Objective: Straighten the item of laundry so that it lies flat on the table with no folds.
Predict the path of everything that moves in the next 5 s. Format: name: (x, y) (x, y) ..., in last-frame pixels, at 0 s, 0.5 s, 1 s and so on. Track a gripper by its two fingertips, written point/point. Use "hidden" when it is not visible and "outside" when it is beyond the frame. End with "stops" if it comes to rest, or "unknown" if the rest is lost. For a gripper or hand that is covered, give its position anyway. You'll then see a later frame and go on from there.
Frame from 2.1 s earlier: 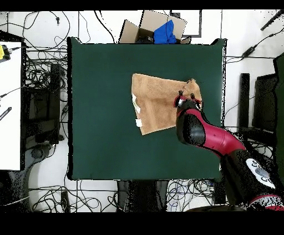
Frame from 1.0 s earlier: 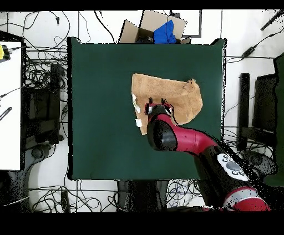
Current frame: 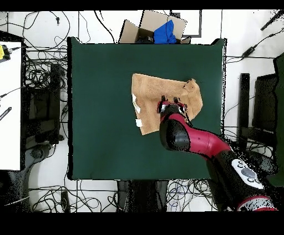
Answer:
gripper: (165, 96)/(174, 97) (170, 89)/(179, 90) (173, 84)/(181, 85) (174, 81)/(183, 83) (176, 79)/(185, 80) (184, 76)/(193, 78) (193, 75)/(202, 78) (193, 69)/(202, 71) (189, 69)/(198, 71) (182, 69)/(190, 71) (186, 70)/(186, 70)

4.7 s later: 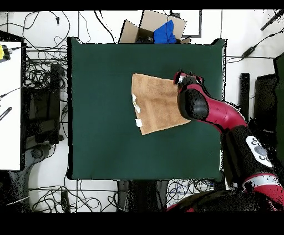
gripper: (182, 69)/(190, 71) (186, 70)/(186, 70) (192, 72)/(192, 72) (191, 73)/(200, 75) (193, 73)/(201, 75) (189, 73)/(197, 75) (184, 75)/(193, 77) (185, 78)/(194, 80) (186, 79)/(194, 80) (188, 81)/(190, 82) (188, 81)/(188, 81)

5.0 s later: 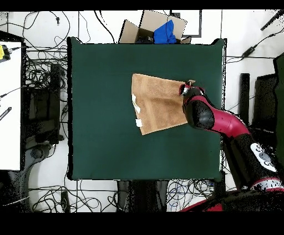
gripper: (188, 81)/(188, 81) (187, 80)/(187, 80) (183, 76)/(183, 76) (172, 73)/(172, 73) (169, 72)/(169, 72) (177, 71)/(177, 71) (194, 78)/(194, 78) (193, 79)/(193, 79) (185, 78)/(185, 78) (182, 77)/(182, 77) (187, 78)/(187, 78)

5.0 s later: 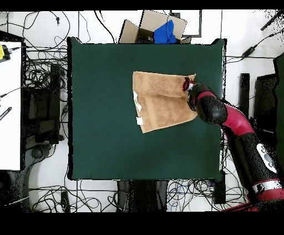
gripper: (188, 78)/(188, 78) (195, 77)/(195, 77) (198, 76)/(198, 76) (199, 76)/(199, 76) (198, 74)/(198, 74) (191, 73)/(198, 73) (190, 72)/(199, 73) (190, 72)/(198, 73) (185, 77)/(193, 78) (182, 82)/(190, 82) (190, 85)/(199, 86)

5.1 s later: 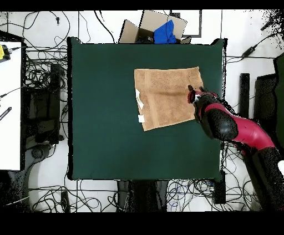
gripper: (191, 86)/(200, 86) (195, 86)/(203, 87) (187, 84)/(196, 85) (184, 85)/(193, 85) (185, 92)/(194, 91) (183, 96)/(192, 96) (185, 98)/(193, 98) (187, 98)/(196, 97) (191, 94)/(199, 94) stops

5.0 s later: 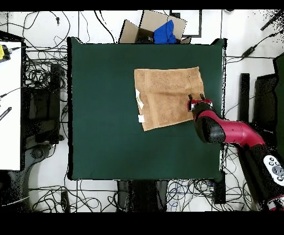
gripper: (190, 95)/(199, 94) (190, 95)/(198, 94) (189, 96)/(190, 95) (189, 97)/(189, 97) (190, 99)/(190, 99) (192, 108)/(192, 108) (194, 116)/(194, 116) (193, 115)/(194, 115) (196, 112)/(205, 112) (209, 109)/(219, 110) (207, 109)/(216, 109)

